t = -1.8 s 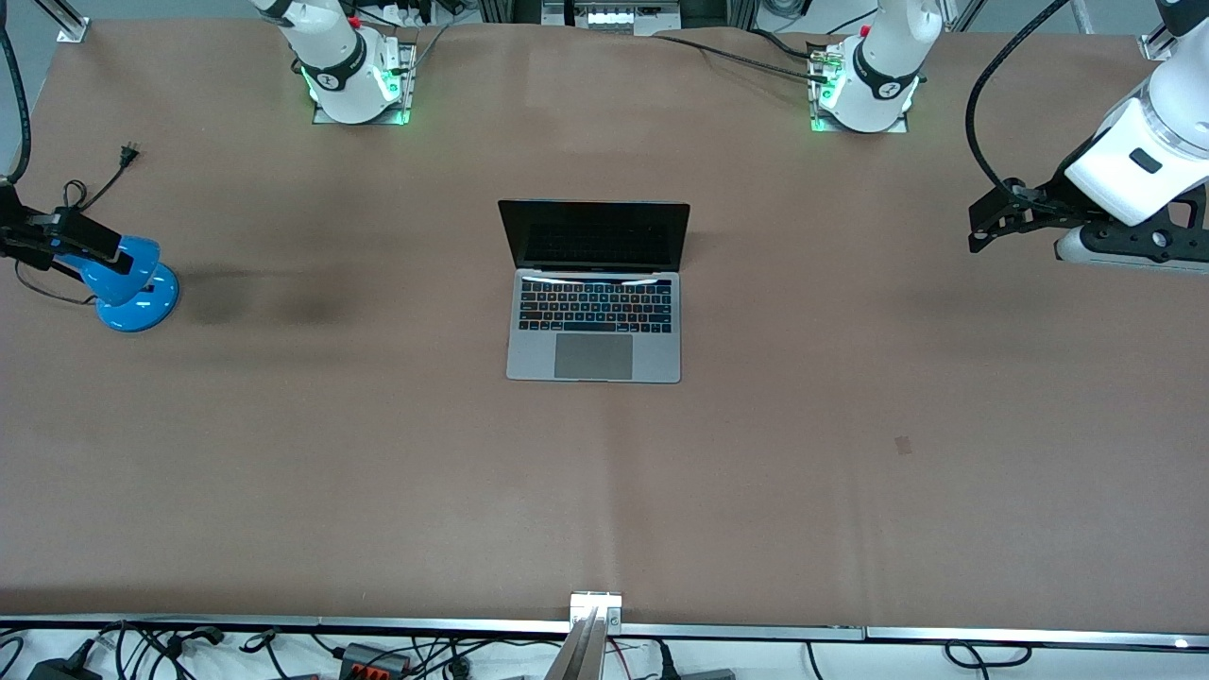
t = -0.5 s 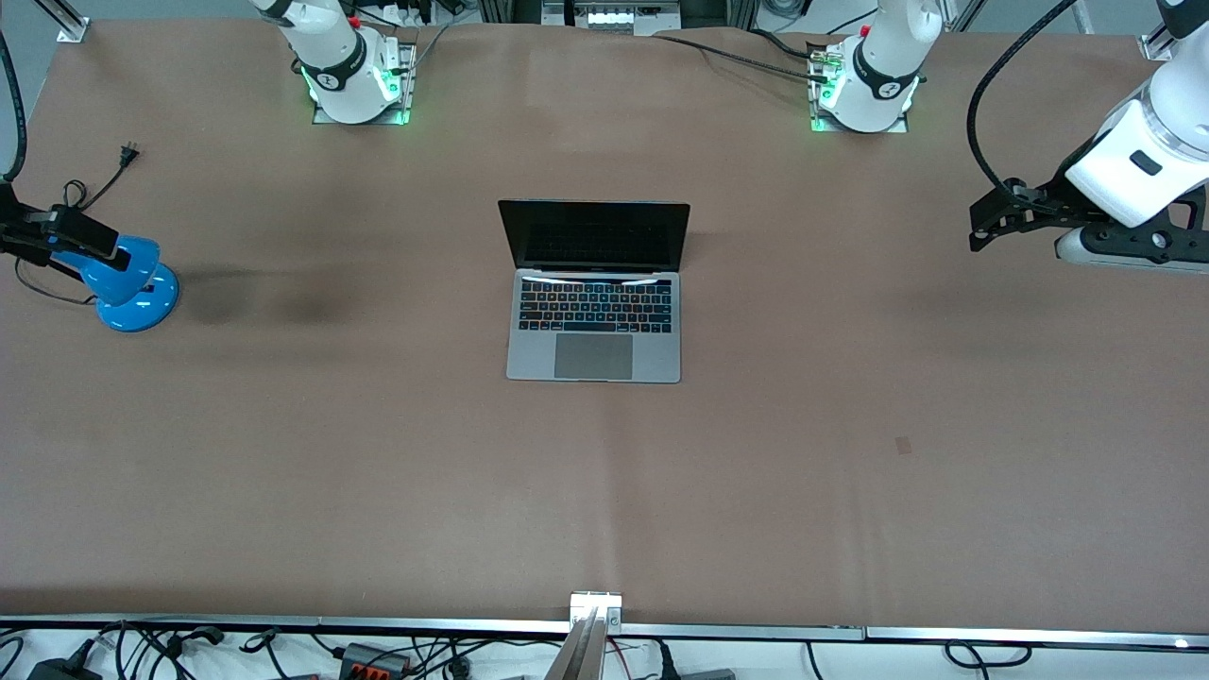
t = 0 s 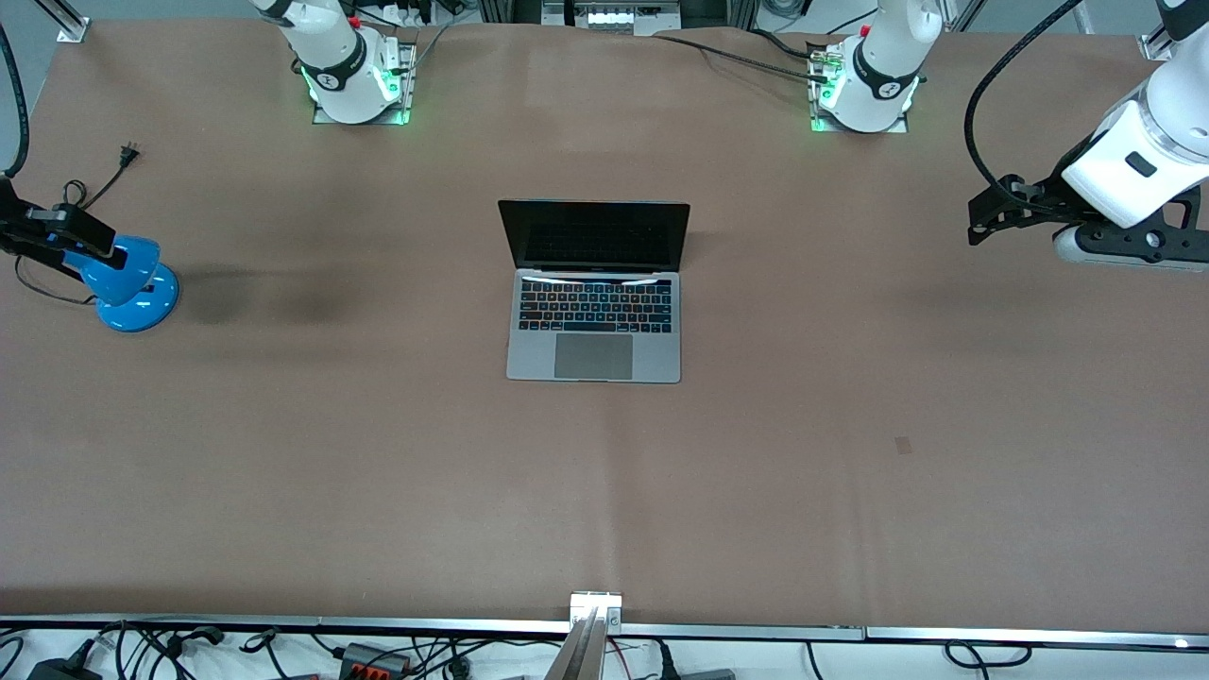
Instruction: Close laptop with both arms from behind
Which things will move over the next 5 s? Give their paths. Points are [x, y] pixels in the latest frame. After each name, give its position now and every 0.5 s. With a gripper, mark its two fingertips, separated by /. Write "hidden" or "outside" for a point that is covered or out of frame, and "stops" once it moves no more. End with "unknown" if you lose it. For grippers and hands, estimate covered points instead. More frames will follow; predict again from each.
robot's left gripper: [972, 239]/[1051, 245] [966, 245]/[1043, 252] [975, 255]/[1015, 259] [974, 247]/[974, 247] [937, 233]/[938, 233] [852, 224]/[853, 224] [756, 198]/[756, 198] [680, 174]/[681, 175] [661, 188]/[661, 189] [651, 210]/[652, 210] [651, 227]/[651, 227]
robot's right gripper: [60, 261]/[122, 263] [101, 260]/[103, 260] [112, 255]/[112, 255] [177, 254]/[178, 254] [256, 243]/[257, 242] [308, 227]/[308, 227] [355, 207]/[355, 207] [416, 182]/[417, 182] [475, 179]/[475, 179] [501, 170]/[502, 170] [508, 187]/[508, 187]

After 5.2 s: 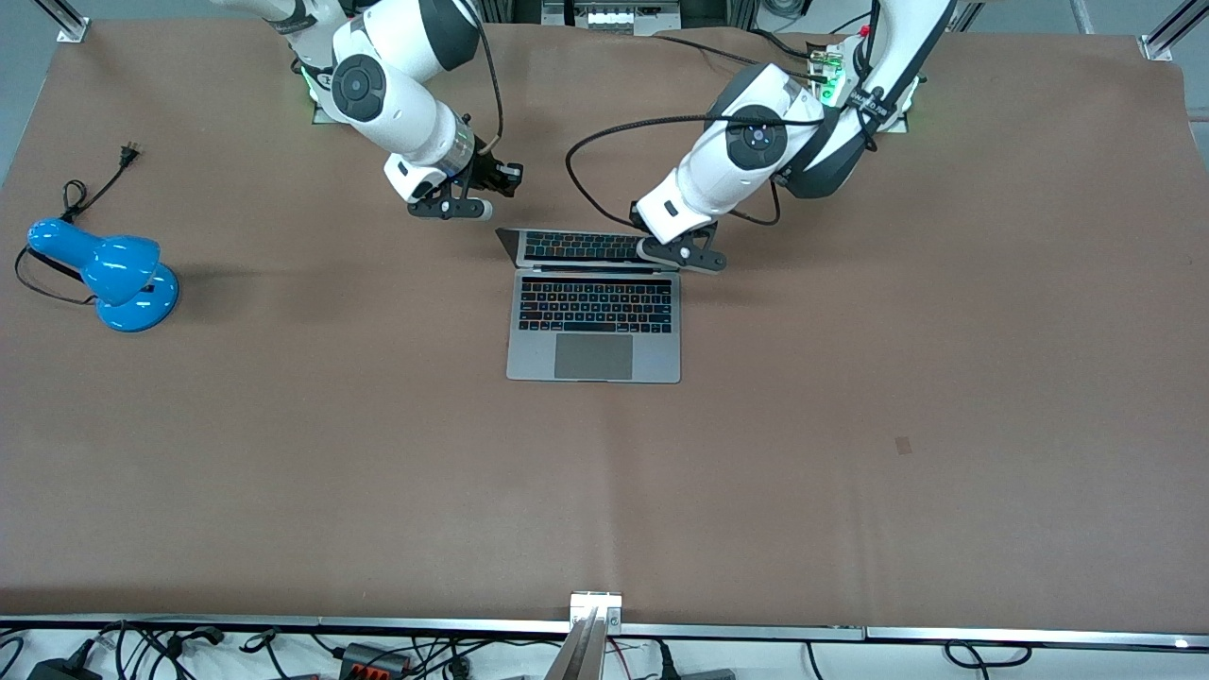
robot's left gripper: [650, 237]/[651, 237] [651, 258]/[652, 258] [656, 270]/[657, 270] [658, 282]/[659, 282] [660, 307]/[661, 307] [660, 325]/[661, 325] [655, 345]/[655, 345] [655, 349]/[655, 349] [674, 343]/[675, 343] [767, 321]/[768, 321] [870, 290]/[877, 290]
robot's right gripper: [510, 193]/[510, 193] [517, 212]/[518, 212] [513, 254]/[513, 254] [517, 277]/[517, 277] [523, 292]/[524, 292] [526, 310]/[527, 310] [526, 326]/[526, 326] [526, 332]/[526, 332] [511, 345]/[512, 345] [433, 340]/[433, 340] [313, 326]/[314, 326]

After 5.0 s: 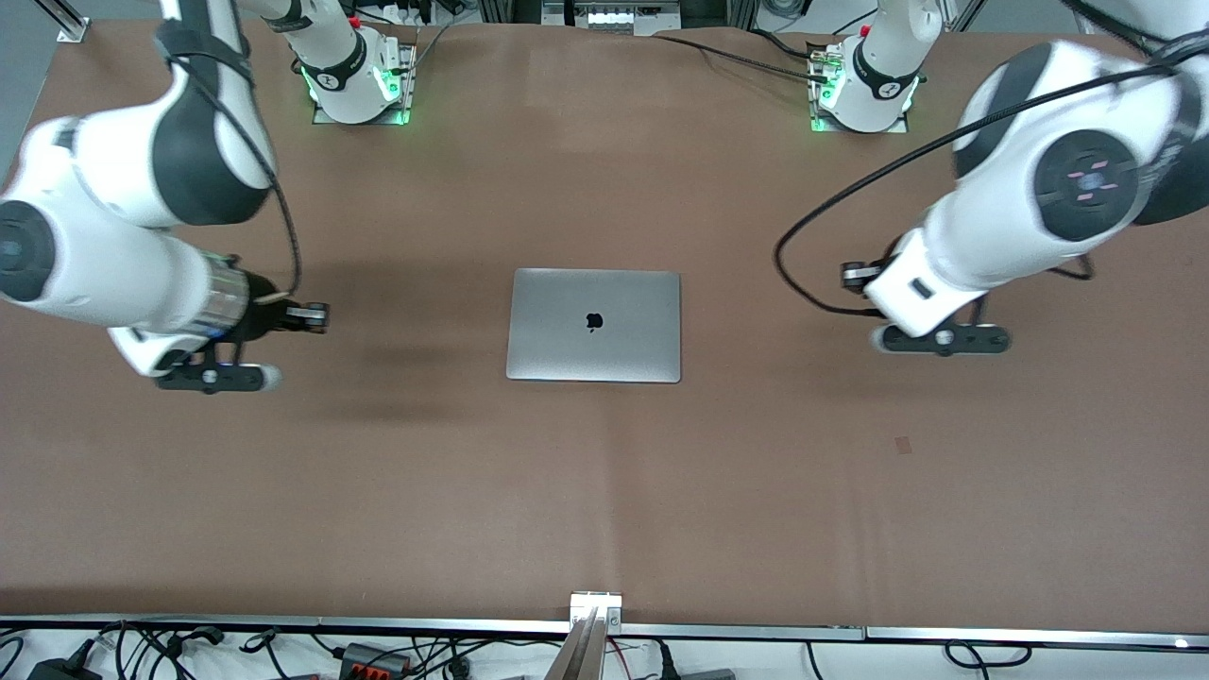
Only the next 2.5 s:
robot's left gripper: [864, 292]/[870, 292] [931, 271]/[977, 273] [979, 263]/[1052, 271] [993, 234]/[1068, 242] [979, 233]/[1054, 241] [979, 233]/[1054, 241]
robot's right gripper: [321, 326]/[321, 326] [229, 324]/[230, 324] [209, 327]/[243, 323] [105, 300]/[181, 289] [100, 289]/[175, 280] [93, 283]/[168, 275]

